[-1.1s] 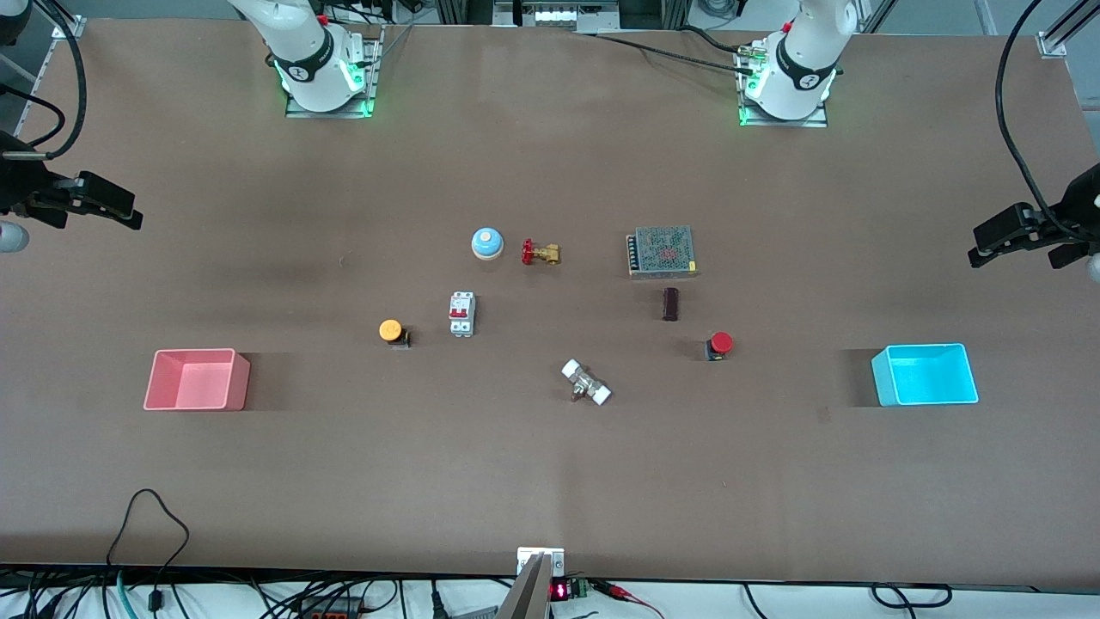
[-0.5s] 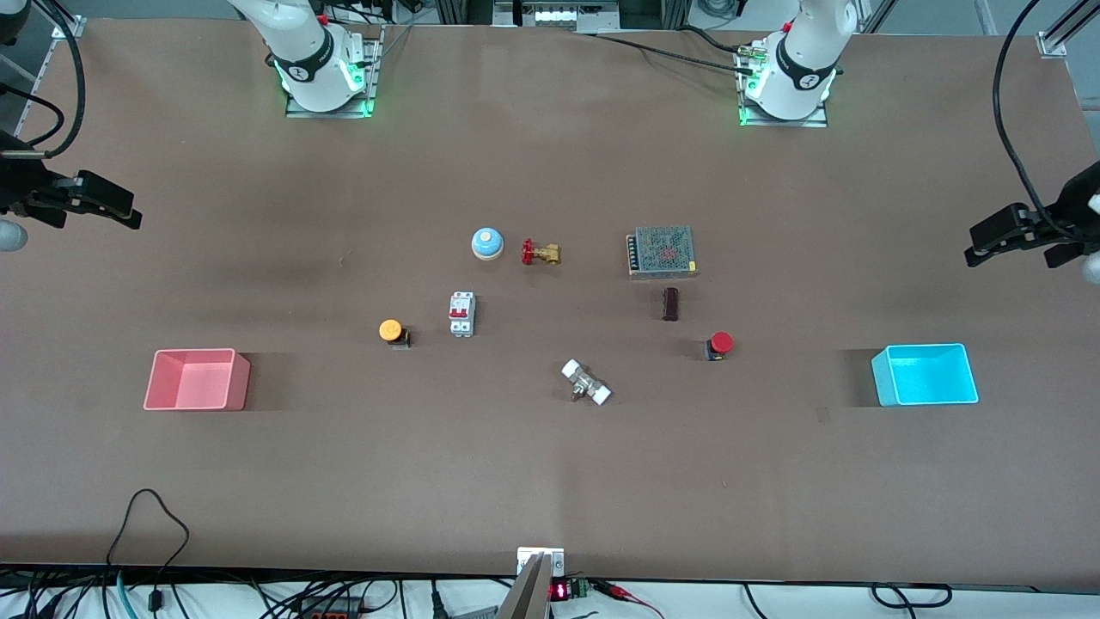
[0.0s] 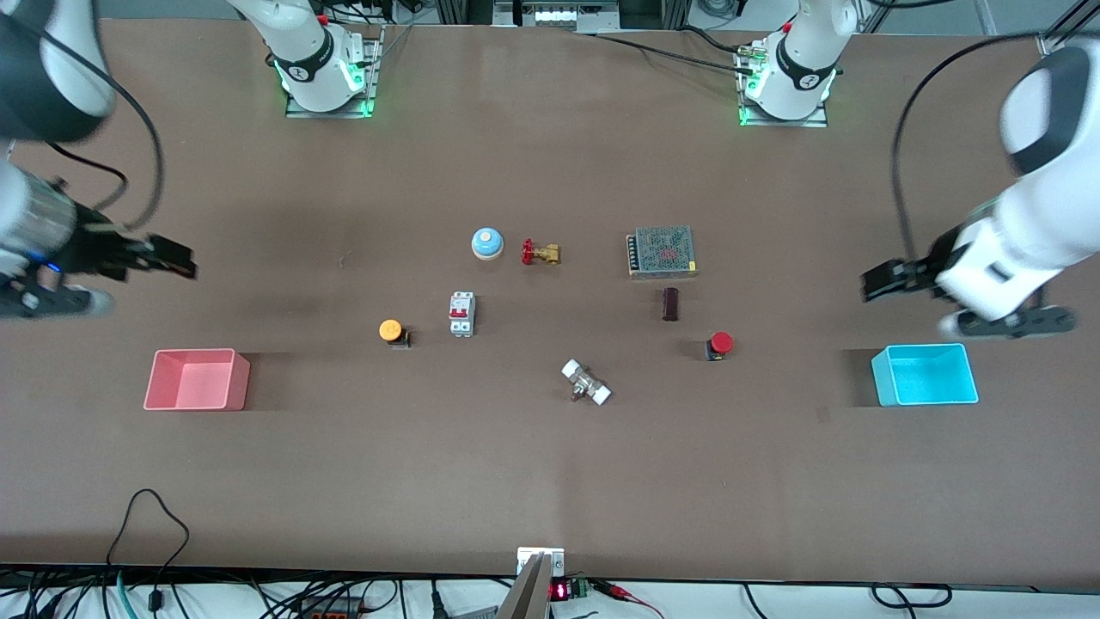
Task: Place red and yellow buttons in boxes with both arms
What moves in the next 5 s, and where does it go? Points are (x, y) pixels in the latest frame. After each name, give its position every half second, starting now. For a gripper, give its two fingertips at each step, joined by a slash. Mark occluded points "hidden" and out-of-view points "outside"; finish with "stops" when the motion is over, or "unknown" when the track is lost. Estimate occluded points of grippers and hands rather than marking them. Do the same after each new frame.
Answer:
yellow push button: (394, 332) (394, 332) (394, 332) (394, 332) (394, 332) (394, 332) (384, 337) (318, 366) (204, 369) (174, 368) (196, 374)
red push button: (718, 346) (718, 346) (718, 346) (718, 346) (718, 346) (719, 346) (729, 353) (774, 370) (840, 377) (908, 376) (937, 373)
robot's left gripper: (865, 296)/(927, 293) (777, 337)/(830, 329) (729, 361)/(776, 351) (702, 355)/(746, 347) (696, 349)/(736, 341) (704, 349)/(728, 344) (715, 355)/(734, 352) (759, 373)/(778, 369) (832, 380)/(852, 378) (895, 379)/(916, 379) (928, 371)/(949, 373)
robot's right gripper: (131, 277)/(193, 274) (292, 329)/(345, 321) (351, 334)/(399, 328) (364, 331)/(411, 328) (368, 330)/(413, 329) (378, 329)/(406, 329) (381, 334)/(401, 334) (319, 363)/(340, 365) (186, 361)/(208, 360) (175, 365)/(196, 364) (194, 368)/(214, 367)

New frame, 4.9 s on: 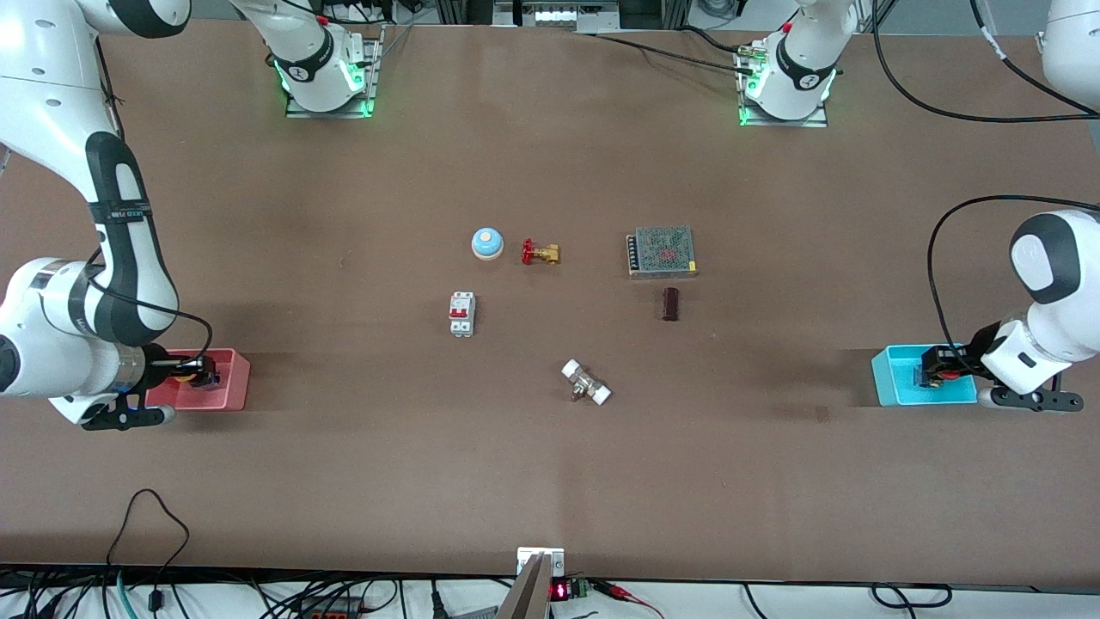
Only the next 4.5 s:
red push button: (940, 373) (925, 373) stops
robot's left gripper: (926, 373)/(947, 375) (913, 374)/(932, 376) (905, 378)/(929, 380) (917, 391)/(957, 395) (922, 391)/(975, 398) (903, 361)/(958, 365) (911, 321)/(973, 325) (921, 299)/(987, 303) (938, 263)/(1007, 265) (956, 231)/(1027, 231)
robot's right gripper: (191, 369)/(211, 367) (199, 373)/(219, 372) (181, 379)/(217, 376) (103, 349)/(162, 343) (79, 267)/(146, 267) (50, 240)/(120, 244) (70, 232)/(137, 237) (55, 216)/(123, 220) stops

